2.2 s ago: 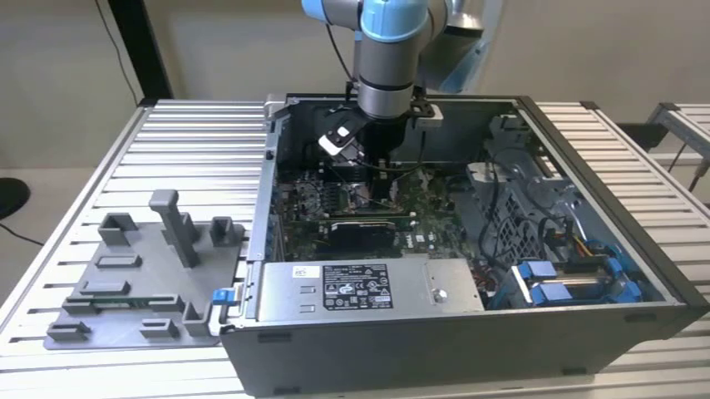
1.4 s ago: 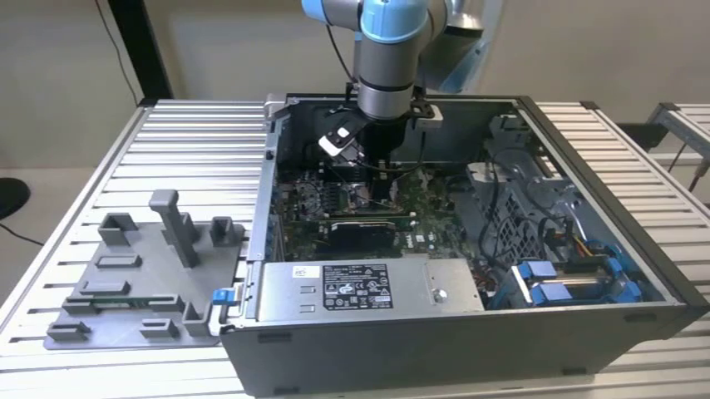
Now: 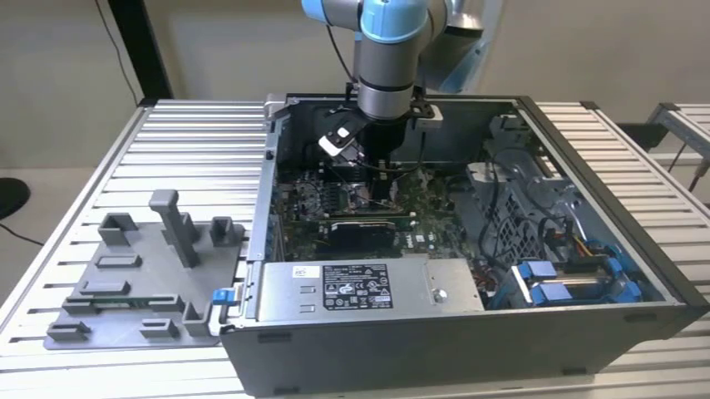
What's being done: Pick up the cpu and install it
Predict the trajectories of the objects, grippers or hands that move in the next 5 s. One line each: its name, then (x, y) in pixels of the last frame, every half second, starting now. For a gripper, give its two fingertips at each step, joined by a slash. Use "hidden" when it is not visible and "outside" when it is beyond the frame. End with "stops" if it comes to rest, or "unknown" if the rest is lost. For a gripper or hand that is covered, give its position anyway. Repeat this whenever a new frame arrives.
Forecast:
gripper: (370, 198)/(370, 198) (370, 198)/(370, 198) (374, 210)/(368, 177) (374, 208)/(368, 175) (375, 204)/(368, 171) (376, 197)/(369, 164) (377, 188)/(370, 155) (379, 180)/(371, 147) (379, 176)/(372, 144) (379, 176)/(372, 144) (374, 166)/(374, 166)

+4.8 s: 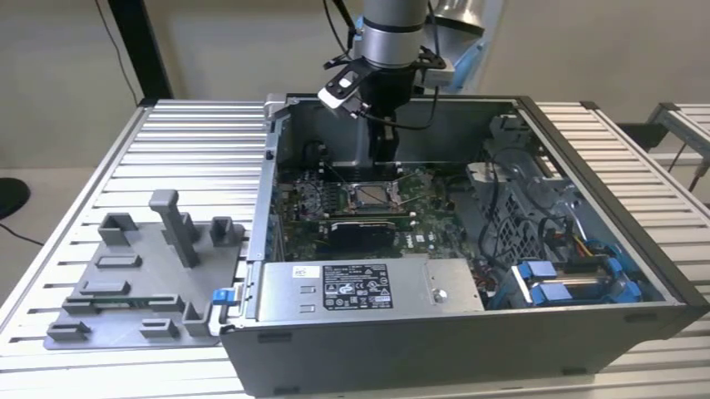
gripper: (374, 166)/(374, 166) (374, 166)/(374, 166) (375, 166)/(375, 166) (375, 166)/(375, 166) (385, 166)/(385, 166) (398, 167)/(398, 167) (412, 167)/(412, 167) (422, 167)/(422, 167) (429, 167)/(429, 167) (439, 167)/(439, 167) (441, 172)/(441, 172)

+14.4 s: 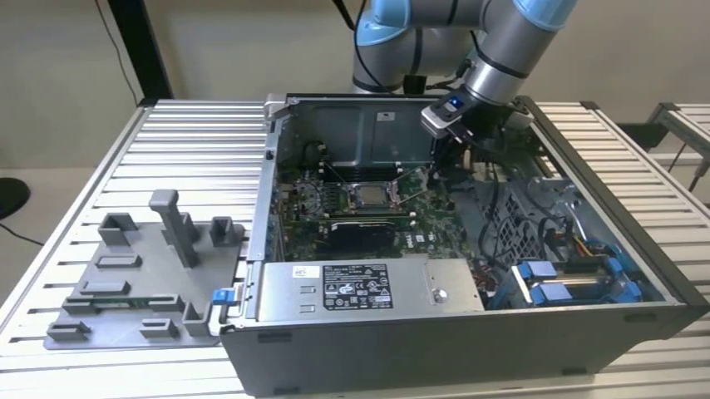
metal CPU socket retention frame: (410, 186) (409, 185) (408, 184) (407, 183) (404, 182) (400, 182) (397, 181) (393, 181) (385, 186) (374, 195) (374, 195)
gripper: (429, 186)/(429, 186) (429, 183)/(429, 183) (428, 181)/(428, 181) (426, 180)/(426, 180) (421, 180)/(421, 180) (415, 180)/(415, 180) (408, 180)/(408, 180) (400, 180)/(400, 180) (392, 180)/(392, 180) (383, 180)/(383, 180) (374, 180)/(374, 180)

